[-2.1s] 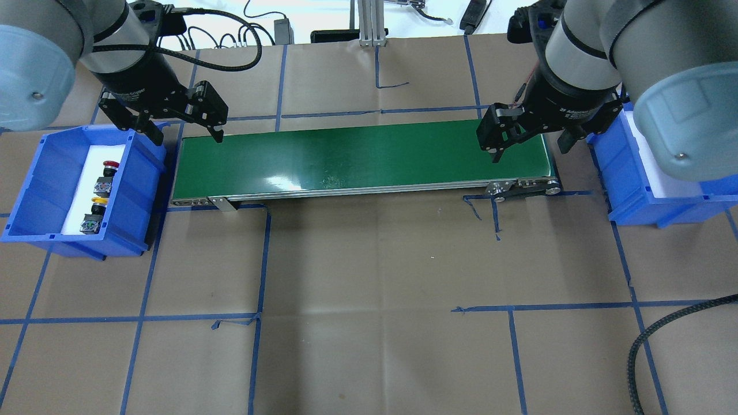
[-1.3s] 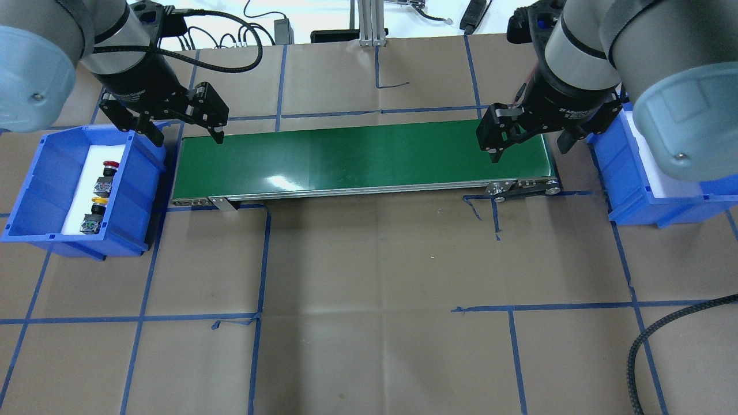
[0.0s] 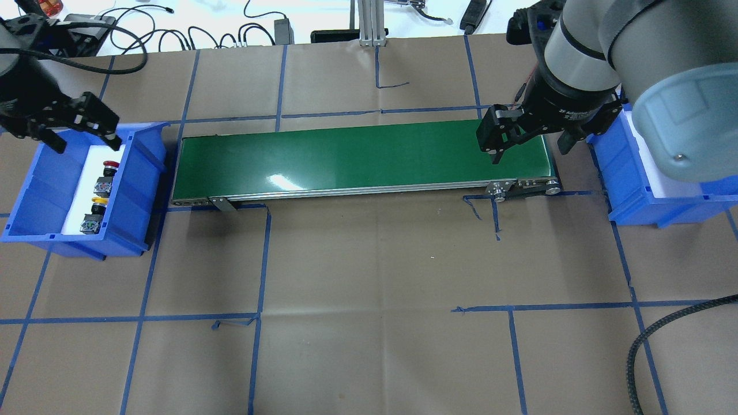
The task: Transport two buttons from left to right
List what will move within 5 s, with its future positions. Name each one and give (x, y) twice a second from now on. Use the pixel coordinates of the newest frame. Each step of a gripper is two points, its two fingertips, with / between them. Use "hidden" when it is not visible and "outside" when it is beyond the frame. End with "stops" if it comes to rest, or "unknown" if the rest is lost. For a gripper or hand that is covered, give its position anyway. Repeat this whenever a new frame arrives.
yellow-capped push button: (93, 216) (93, 216) (93, 216) (93, 216) (93, 216) (93, 216) (93, 216) (92, 216) (85, 211) (58, 187) (49, 164)
robot's left gripper: (68, 149)/(120, 146) outside/(37, 179) (8, 199)/(52, 195) (39, 214)/(81, 211) (57, 217)/(97, 216) (73, 211)/(112, 212) (79, 210)/(116, 211) (87, 212)/(112, 213) (85, 206)/(99, 206) (35, 179)/(50, 179) (46, 156)/(62, 155)

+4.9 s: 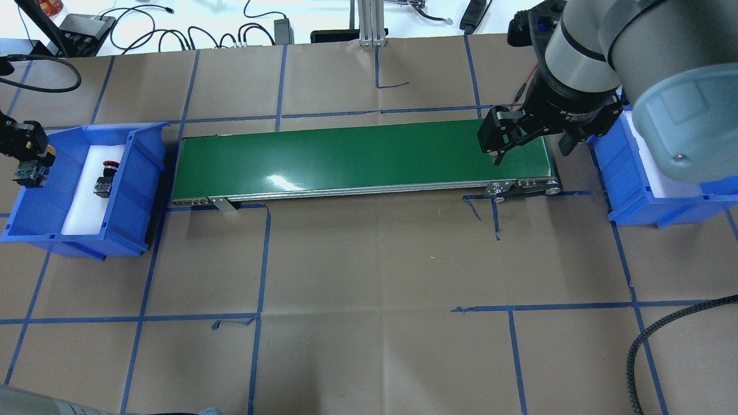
yellow-capped push button: (35, 166) (110, 157) (186, 149) (214, 155) (222, 159) (233, 160) (242, 159) (254, 159) (264, 159) (276, 158) (282, 157)
robot's left gripper: (35, 162)/(51, 162) (118, 135)/(134, 134) (188, 138)/(203, 137) (213, 154)/(227, 153) (214, 155)/(230, 154) (185, 130)/(227, 127) (154, 98)/(202, 94) (145, 93)/(195, 90) (90, 97)/(139, 94) (20, 118)/(65, 118) (24, 132)/(66, 132)

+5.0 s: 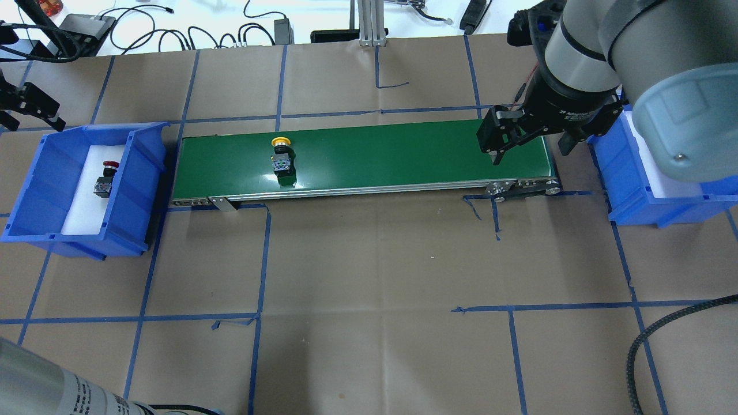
yellow-capped push button: (283, 157) (294, 157) (305, 156) (313, 155) (321, 155) (329, 154) (338, 153) (352, 152) (360, 151) (369, 151) (377, 151)
red-capped push button: (106, 179) (106, 179) (106, 179) (105, 178) (98, 175) (91, 172) (79, 166) (31, 132) (93, 114) (141, 120) (186, 130)
robot's left gripper: (27, 134)/(68, 134) (59, 155)/(98, 156) (85, 172)/(122, 173) (90, 175)/(125, 177) (101, 177)/(116, 178) (91, 171)/(107, 172) (58, 154)/(75, 154) (27, 127)/(46, 128) (94, 107)/(114, 106) (154, 112)/(173, 110) (187, 129)/(205, 127)

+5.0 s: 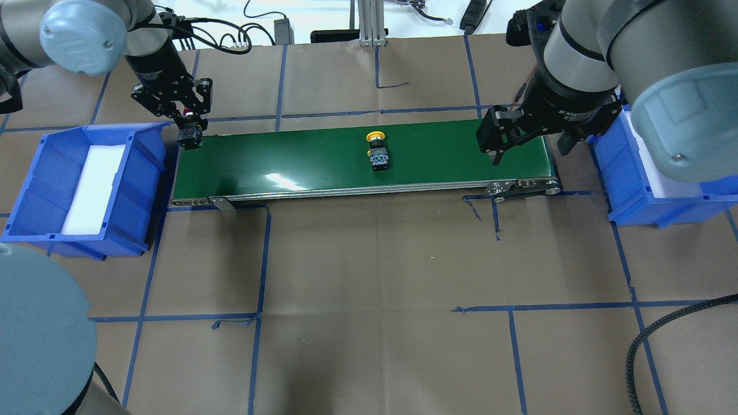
yellow-capped push button: (378, 151) (386, 150) (397, 150) (404, 149) (412, 148) (422, 148) (430, 148) (439, 148) (449, 148) (502, 130) (586, 101)
red-capped push button: (190, 131) (203, 144) (213, 154) (217, 155) (226, 156) (235, 156) (244, 156) (253, 154) (262, 154) (272, 154) (280, 153)
robot's left gripper: (189, 130)/(207, 129) (202, 144)/(219, 143) (208, 152)/(225, 151) (197, 142)/(228, 140) (172, 120)/(215, 117) (160, 106)/(206, 103) (156, 103)/(204, 101) (152, 97)/(203, 96) (172, 98)/(224, 98) (171, 110)/(224, 110) (170, 112)/(223, 112)
robot's right gripper: (496, 159)/(559, 151) (493, 174)/(554, 166) (487, 165)/(545, 158) (469, 131)/(522, 127) (445, 104)/(492, 103) (424, 110)/(466, 112) (423, 126)/(464, 128) (424, 135)/(464, 137) (432, 143)/(470, 143) (458, 144)/(477, 143) (547, 100)/(567, 99)

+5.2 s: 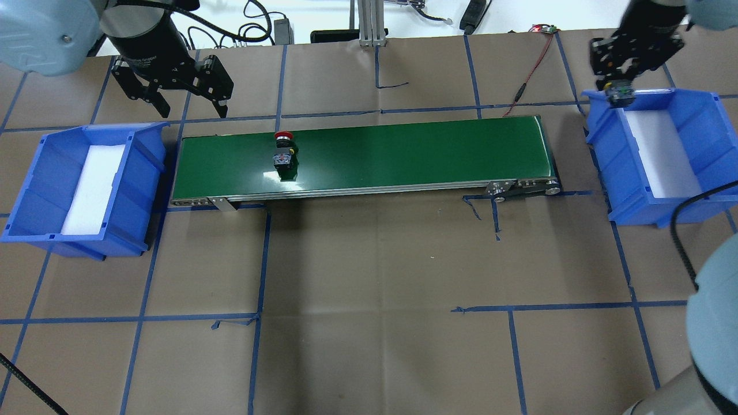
yellow-capped push button: (618, 90) (688, 115) (686, 155) (672, 170) (665, 174) stops
red-capped push button: (284, 152) (294, 152) (304, 151) (313, 150) (322, 149) (331, 149) (342, 148) (352, 147) (362, 146) (370, 145) (383, 144)
robot's right gripper: (608, 85)/(630, 84) (680, 113)/(701, 111) (670, 151)/(690, 149) (656, 168)/(674, 167) (651, 171)/(670, 170) (651, 156)/(694, 151) (655, 96)/(704, 86) (593, 58)/(646, 49) (520, 94)/(573, 89) (494, 115)/(544, 115) (486, 116)/(535, 116)

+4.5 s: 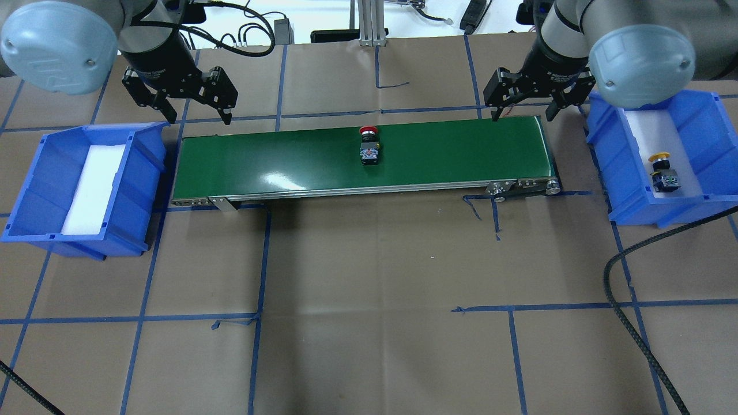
red-capped push button: (370, 145) (382, 144) (392, 144) (403, 143) (414, 142) (425, 142) (436, 141) (447, 141) (457, 140) (465, 139) (474, 136)
robot's left gripper: (177, 122)/(228, 123) (180, 123)/(229, 124) (180, 122)/(230, 123) (178, 122)/(228, 122) (175, 131)/(227, 132) (174, 143)/(226, 143) stops
robot's right gripper: (494, 115)/(544, 115) (486, 116)/(535, 116) (485, 119)/(533, 119) (484, 125)/(531, 125) (483, 127)/(530, 127) (482, 128)/(528, 128) (467, 128)/(511, 128) (452, 125)/(494, 127) (449, 131)/(490, 134) (451, 139)/(487, 141) (466, 138)/(485, 139)

